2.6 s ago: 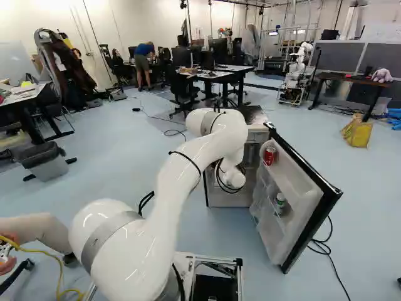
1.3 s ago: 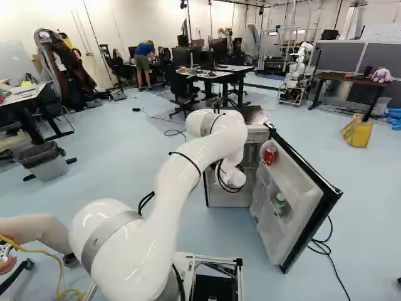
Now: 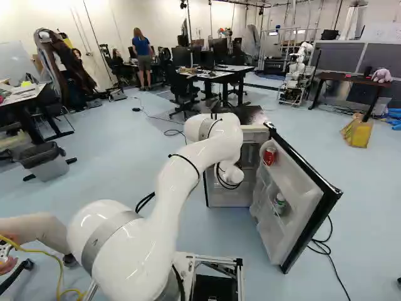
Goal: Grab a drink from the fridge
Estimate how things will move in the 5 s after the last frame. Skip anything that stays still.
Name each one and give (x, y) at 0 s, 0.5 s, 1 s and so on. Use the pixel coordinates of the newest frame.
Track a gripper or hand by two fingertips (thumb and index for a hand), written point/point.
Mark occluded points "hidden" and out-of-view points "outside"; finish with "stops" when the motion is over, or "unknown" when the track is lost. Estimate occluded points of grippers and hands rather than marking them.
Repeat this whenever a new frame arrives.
robot gripper: (222, 155)/(235, 155) (224, 155)/(233, 155) (224, 156)/(233, 156) (224, 156)/(233, 156) (224, 157)/(233, 157) (224, 158)/(233, 158) (224, 159)/(233, 159) (224, 161)/(232, 161) (222, 162)/(231, 162) stops
hand on the left: (3, 243)/(14, 249) (3, 243)/(14, 249) (3, 243)/(14, 249) (2, 242)/(13, 248) (2, 242)/(13, 248) (2, 240)/(12, 247) (2, 237)/(11, 246) (2, 235)/(11, 245) stops
hand on the right: (1, 262)/(14, 258) (1, 262)/(14, 258) (1, 262)/(13, 258) (1, 262)/(12, 257) (1, 261)/(11, 257) (1, 260)/(11, 255) (2, 257)/(11, 253) (2, 255)/(11, 251) (3, 247)/(12, 247) stops

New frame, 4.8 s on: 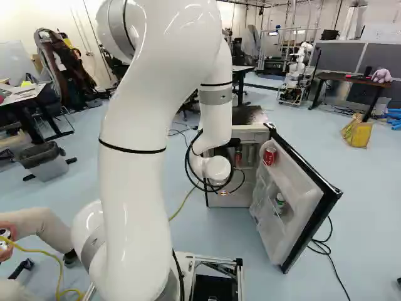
red soda can: hidden hidden hidden (228, 163) (229, 159) (230, 155) (231, 150) (232, 145) (232, 139) (233, 129) (233, 121)
robot gripper: (219, 164)/(227, 164) (220, 163)/(229, 163) (221, 161)/(231, 161) (223, 159)/(232, 159) (224, 155)/(234, 155) (225, 151)/(235, 151) (226, 146)/(236, 146) (227, 141)/(237, 141) (227, 134)/(237, 134) (228, 125)/(238, 125) (228, 117)/(238, 117)

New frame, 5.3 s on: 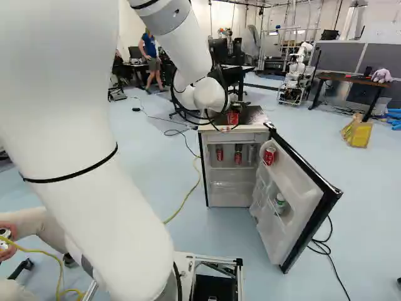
red soda can: (233, 117) (232, 115) (231, 113) (230, 111) (229, 110) (228, 109) (228, 109) (227, 108) (227, 109) (227, 110) (227, 114)
robot gripper: (228, 113)/(238, 113) (227, 111)/(237, 111) (226, 109)/(236, 109) (225, 108)/(235, 108) (224, 107)/(234, 107) (223, 106)/(233, 106) (223, 106)/(233, 106) (222, 105)/(232, 105) (222, 107)/(232, 107) (222, 108)/(232, 108) (222, 111)/(232, 111)

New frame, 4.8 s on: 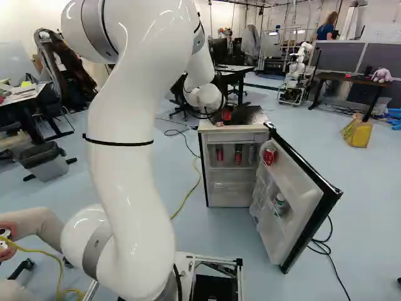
robot gripper: (222, 110)/(232, 110) (222, 111)/(232, 111) (220, 111)/(234, 111) (219, 111)/(235, 111) (217, 111)/(236, 111) (216, 111)/(235, 111) (213, 112)/(233, 112) (210, 114)/(231, 114) (212, 116)/(235, 116) (218, 118)/(244, 118) (225, 121)/(253, 120)

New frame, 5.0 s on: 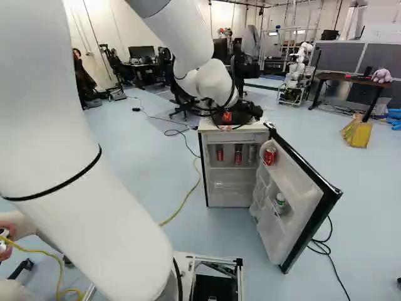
robot gripper: (225, 121)/(253, 120) (233, 124)/(265, 125) (242, 126)/(275, 131) (251, 130)/(283, 139) (260, 134)/(292, 147) (273, 138)/(306, 153) (286, 142)/(321, 159) (301, 146)/(336, 166) (315, 148)/(352, 174) (320, 154)/(357, 181) (317, 161)/(352, 189)

